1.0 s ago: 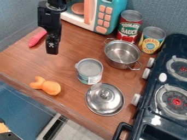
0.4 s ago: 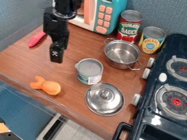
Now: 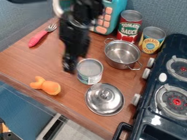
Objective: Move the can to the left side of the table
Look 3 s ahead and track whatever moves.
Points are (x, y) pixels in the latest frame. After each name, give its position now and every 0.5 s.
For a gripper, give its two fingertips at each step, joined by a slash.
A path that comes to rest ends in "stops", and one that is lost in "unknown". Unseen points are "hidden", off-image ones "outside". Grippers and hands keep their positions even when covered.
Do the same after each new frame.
short can with gray lid: (90, 72) (90, 72) (86, 69) (75, 64) (52, 56) (29, 53) (20, 54)
black robot gripper: (70, 72)/(82, 57) (86, 90)/(103, 77) (90, 89)/(105, 77) (81, 78)/(94, 67) (60, 68)/(70, 58) (39, 63)/(46, 52) (32, 62)/(39, 52)

